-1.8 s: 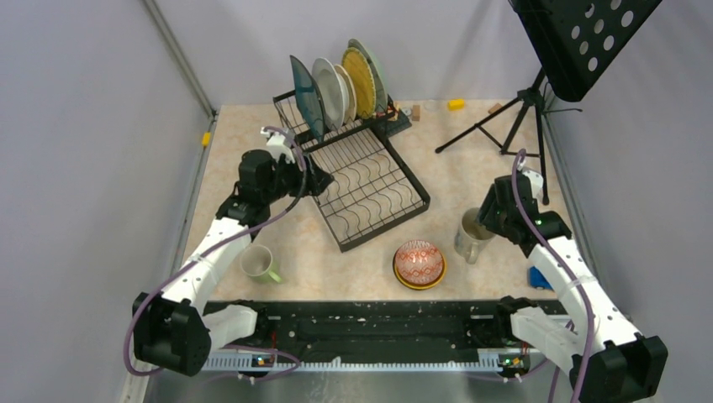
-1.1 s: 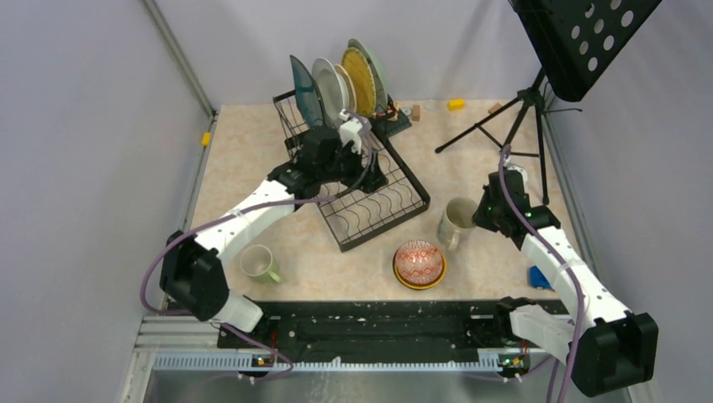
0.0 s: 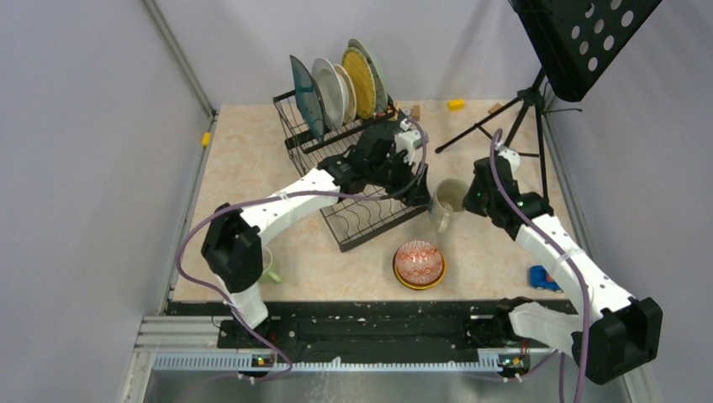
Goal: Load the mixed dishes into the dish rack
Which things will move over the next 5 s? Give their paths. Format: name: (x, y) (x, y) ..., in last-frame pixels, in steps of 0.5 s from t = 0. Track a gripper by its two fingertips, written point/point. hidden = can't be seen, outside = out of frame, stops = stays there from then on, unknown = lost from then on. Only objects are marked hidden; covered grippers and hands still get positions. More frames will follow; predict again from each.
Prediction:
cream patterned mug: (447, 203) (449, 195) (456, 187) (456, 180) (453, 175) (436, 192) (426, 176) (427, 156) (432, 149) (434, 146) (435, 143)
robot's left gripper: (416, 191)/(432, 201) (425, 202)/(439, 219) (442, 205)/(454, 217) (444, 203)/(449, 208) (440, 192)/(445, 197) (424, 190)/(428, 193) (409, 169)/(413, 170) (409, 154)/(412, 155) (413, 149)/(414, 149) stops
robot's right gripper: (467, 199)/(469, 200) (464, 191)/(466, 191) (470, 186)/(472, 187) (471, 181)/(473, 182) (465, 170)/(468, 171) (456, 158)/(466, 164) (451, 178)/(467, 188) (442, 189)/(453, 197) (442, 178)/(449, 176) (440, 172)/(444, 168) (442, 167)/(445, 162)

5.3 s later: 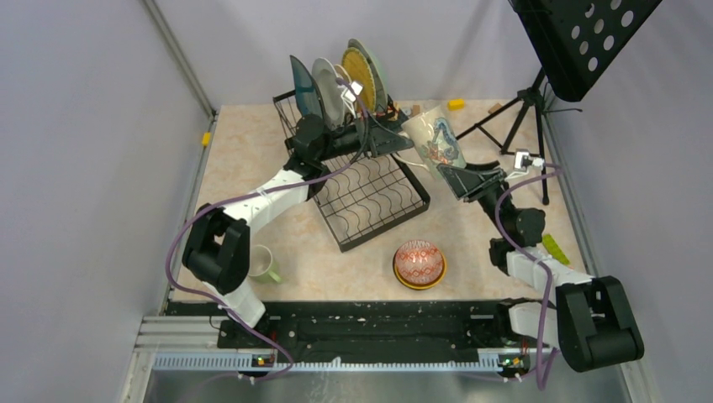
cream patterned mug: (435, 141) (431, 144) (426, 149) (420, 158) (415, 166) (412, 172) (411, 175) (413, 171) (414, 167) (412, 161) (412, 159)
robot's left gripper: (412, 142)/(413, 142) (409, 143)/(410, 143) (405, 150)/(406, 150) (400, 160)/(403, 160) (392, 174)/(399, 174) (388, 185)/(390, 186) (389, 185)/(391, 188) (395, 181)/(395, 185) (395, 179)/(396, 182) (390, 170)/(390, 172) (390, 171)/(390, 174)
robot's right gripper: (441, 163)/(444, 158) (438, 163)/(441, 160) (434, 167)/(438, 164) (430, 171)/(434, 171) (424, 182)/(432, 180) (418, 188)/(428, 184) (419, 197)/(431, 183) (423, 204)/(438, 183) (424, 198)/(437, 179) (420, 184)/(428, 169) (418, 182)/(425, 167)

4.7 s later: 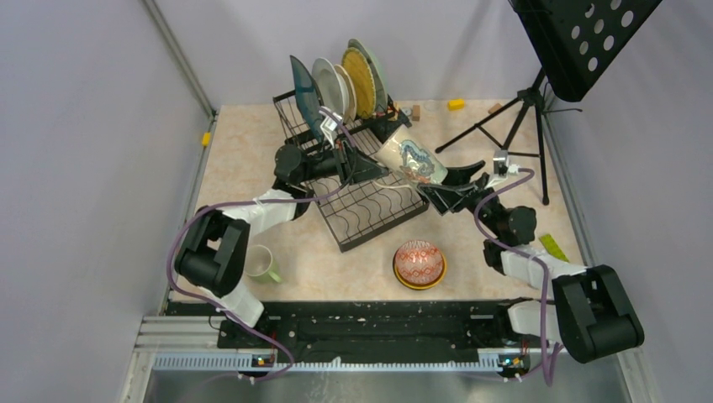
cream patterned mug: (411, 158) (412, 160) (412, 161) (414, 166) (414, 166) (414, 160) (414, 161) (413, 161) (408, 168) (404, 174) (401, 177)
robot's left gripper: (389, 169)/(389, 171) (391, 172)/(390, 174) (391, 172)/(390, 174) (392, 172)/(392, 174) (392, 171)/(392, 173) (392, 167)/(391, 169) (392, 167)/(392, 169) (391, 169)/(391, 171) (387, 175)/(388, 179) (383, 180)/(387, 185) (377, 184)/(384, 187)
robot's right gripper: (420, 182)/(427, 168) (418, 183)/(424, 168) (419, 185)/(424, 168) (417, 190)/(421, 171) (417, 191)/(420, 172) (415, 190)/(418, 174) (416, 187)/(418, 173) (414, 189)/(417, 176) (410, 189)/(412, 180) (408, 188)/(412, 184) (405, 183)/(414, 184)

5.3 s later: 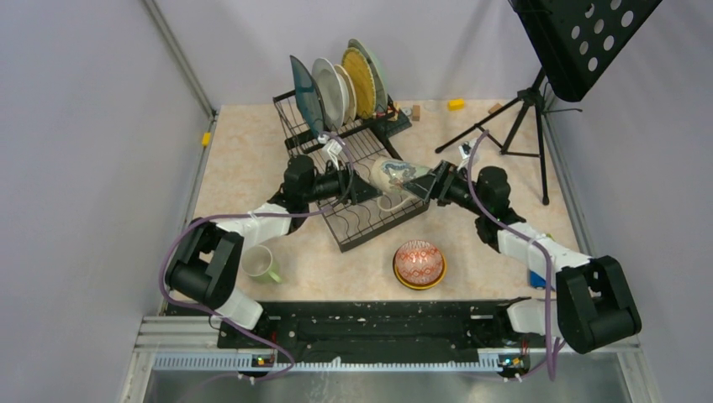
cream patterned mug: (399, 179) (392, 179) (388, 180) (386, 183) (383, 181) (382, 182) (384, 183) (386, 184) (384, 183) (380, 182) (377, 181)
robot's left gripper: (373, 189)/(382, 191) (365, 193)/(376, 195) (348, 179)/(363, 186) (321, 172)/(346, 181) (310, 170)/(339, 177) (306, 173)/(335, 178) (305, 173)/(334, 178) (302, 176)/(332, 180) (296, 183)/(326, 184) stops
robot's right gripper: (403, 183)/(415, 186) (394, 179)/(412, 179) (383, 178)/(406, 172) (379, 182)/(402, 172) (376, 181)/(400, 168) (376, 180)/(398, 166) (379, 184)/(402, 169) (378, 185)/(400, 170) (376, 184)/(398, 169) (370, 181)/(393, 167) (367, 178)/(392, 164)

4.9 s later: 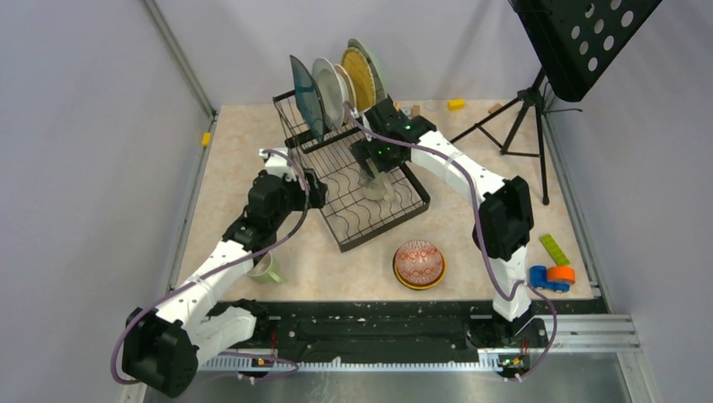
cream patterned mug: (378, 181) (375, 177) (373, 173) (370, 169) (363, 160) (358, 154) (353, 152) (351, 153) (351, 152) (349, 144) (347, 139)
robot's left gripper: (295, 186)/(325, 185) (294, 188)/(323, 184) (299, 196)/(324, 190) (304, 198)/(328, 193) (305, 198)/(329, 193) (305, 199)/(329, 194) (305, 199)/(329, 194) (305, 198)/(328, 194) (309, 201)/(329, 197) (313, 206)/(333, 203) (315, 210)/(334, 207)
robot's right gripper: (367, 178)/(392, 164) (369, 174)/(392, 164) (382, 194)/(395, 193) (383, 193)/(387, 192) (367, 178)/(374, 179) (352, 164)/(359, 166) (341, 161)/(347, 163) (346, 169)/(356, 171) (355, 166)/(358, 167) (347, 167)/(351, 168) (344, 149)/(349, 151)

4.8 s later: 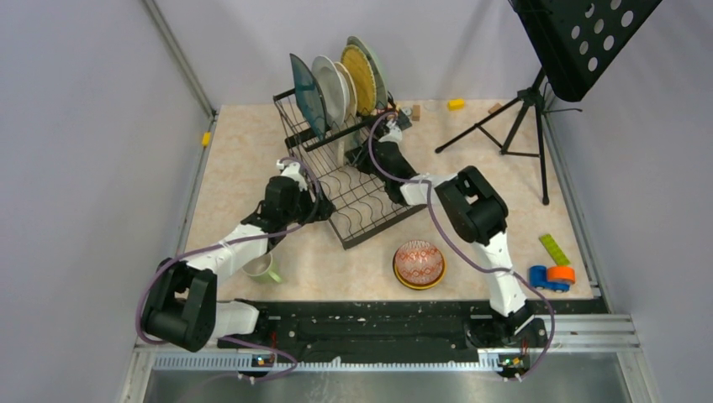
light green mug: (260, 264) (260, 264) (260, 264) (260, 264) (260, 264) (260, 264) (260, 264) (260, 261) (264, 253) (277, 233) (298, 206)
robot's left gripper: (315, 210)/(334, 207) (314, 211)/(334, 208) (295, 199)/(320, 195) (248, 222)/(278, 205) (234, 256)/(258, 234) (237, 265)/(251, 248) (240, 270)/(249, 258) (244, 274)/(252, 264) (253, 261)/(253, 261) (257, 228)/(257, 228) (285, 205)/(285, 205)
robot's right gripper: (346, 154)/(351, 156) (342, 149)/(348, 151) (343, 155)/(350, 158) (345, 161)/(352, 164) (352, 176)/(358, 179) (350, 182)/(356, 185) (348, 182)/(354, 186) (348, 183)/(353, 186) (349, 184)/(354, 187) (353, 187)/(359, 192) (355, 189)/(360, 195)

